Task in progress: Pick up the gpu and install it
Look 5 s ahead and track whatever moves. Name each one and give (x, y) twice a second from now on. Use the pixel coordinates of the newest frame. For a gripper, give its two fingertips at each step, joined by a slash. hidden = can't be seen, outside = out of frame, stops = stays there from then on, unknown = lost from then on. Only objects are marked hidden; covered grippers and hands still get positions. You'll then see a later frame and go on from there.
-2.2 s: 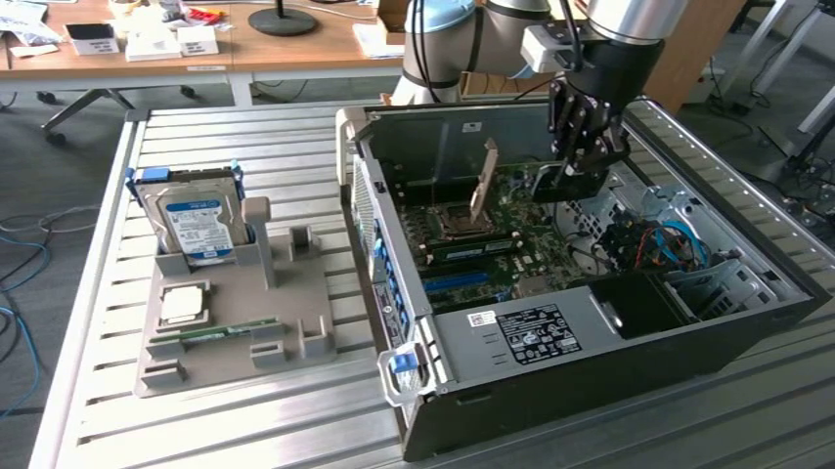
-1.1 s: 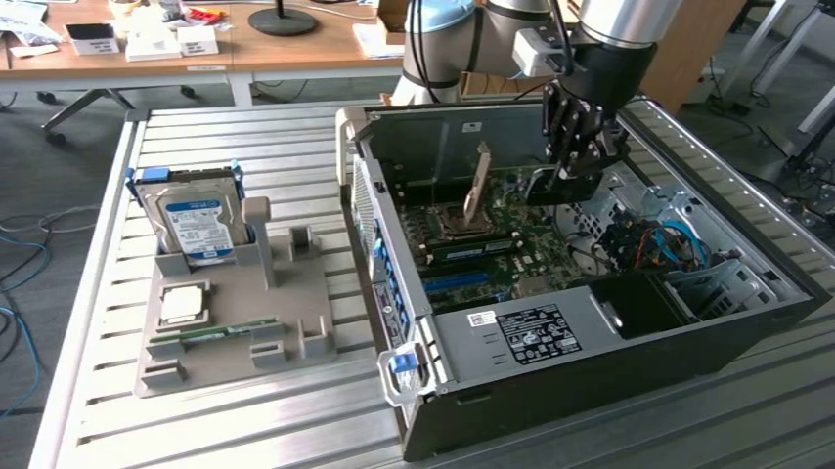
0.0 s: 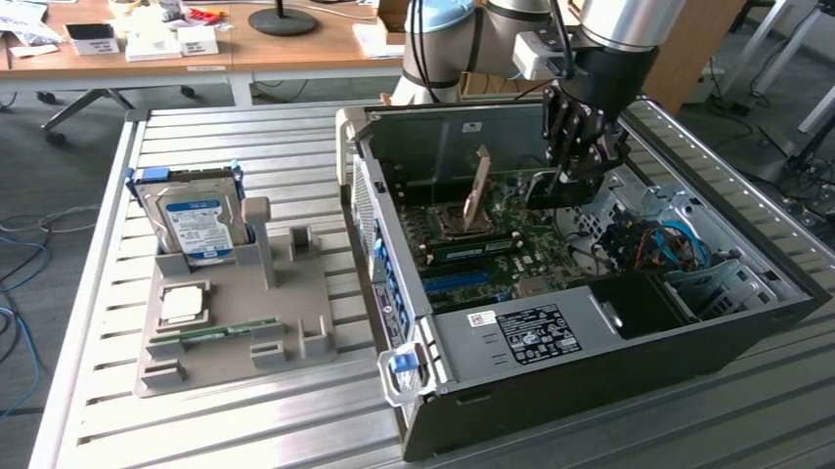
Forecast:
graphics card with metal bracket: (530, 190) (530, 191) (530, 192) (529, 192) (529, 192) (529, 193) (529, 194) (530, 197) (531, 199) (527, 203) (524, 207)
gripper: (550, 181)/(556, 191) (550, 181)/(556, 191) (550, 181)/(556, 192) (549, 182)/(555, 192) (549, 182)/(555, 193) (549, 183)/(555, 193) (549, 183)/(555, 193) (550, 184)/(556, 195) (552, 189)/(558, 200) (548, 193)/(554, 203) (544, 198)/(550, 209)

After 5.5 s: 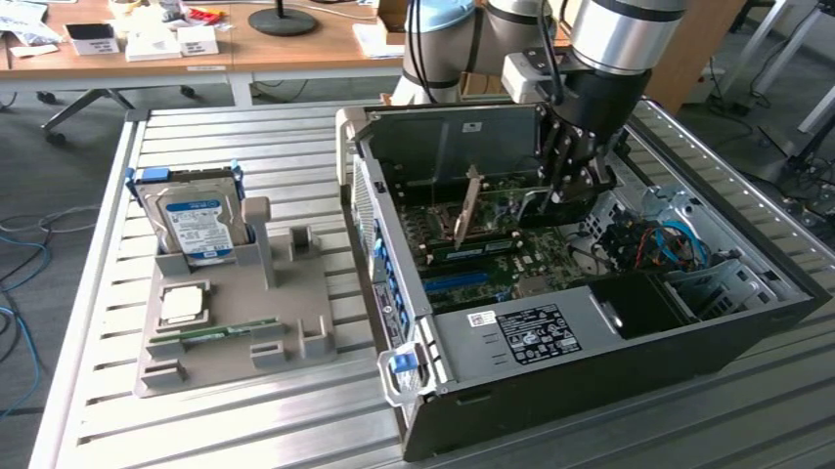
graphics card with metal bracket: (522, 208) (521, 210) (521, 211) (521, 212) (521, 213) (521, 213) (520, 214) (520, 214) (519, 215) (515, 220) (511, 224)
gripper: (543, 199)/(549, 210) (542, 200)/(548, 211) (542, 202)/(548, 213) (542, 202)/(548, 213) (541, 203)/(547, 214) (541, 204)/(547, 215) (540, 205)/(546, 215) (540, 205)/(546, 216) (540, 206)/(546, 216) (537, 209)/(543, 220) (532, 214)/(538, 225)

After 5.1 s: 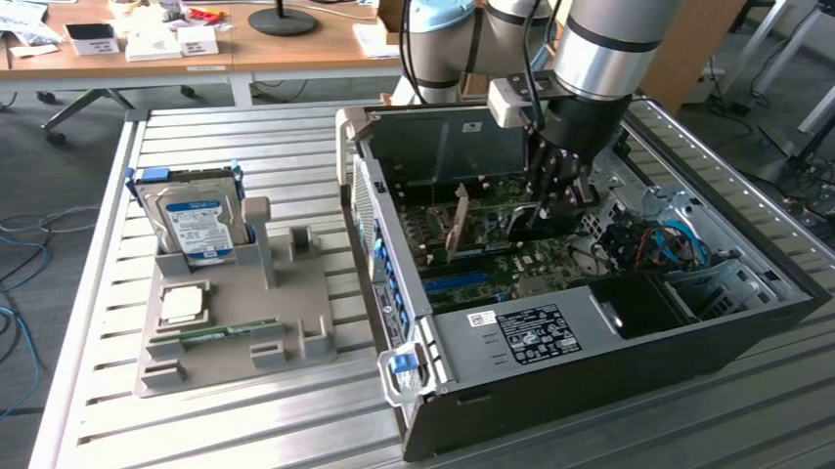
graphics card with metal bracket: (510, 225) (509, 225) (508, 225) (506, 225) (505, 225) (504, 227) (503, 229) (500, 231) (497, 234) (494, 236) (491, 239)
gripper: (532, 214)/(537, 225) (531, 214)/(537, 225) (530, 215)/(535, 225) (528, 215)/(534, 226) (528, 215)/(533, 226) (527, 216)/(533, 226) (526, 218)/(532, 229) (524, 220)/(529, 231) (519, 225)/(525, 235) (516, 229)/(521, 240) (514, 230)/(519, 240)

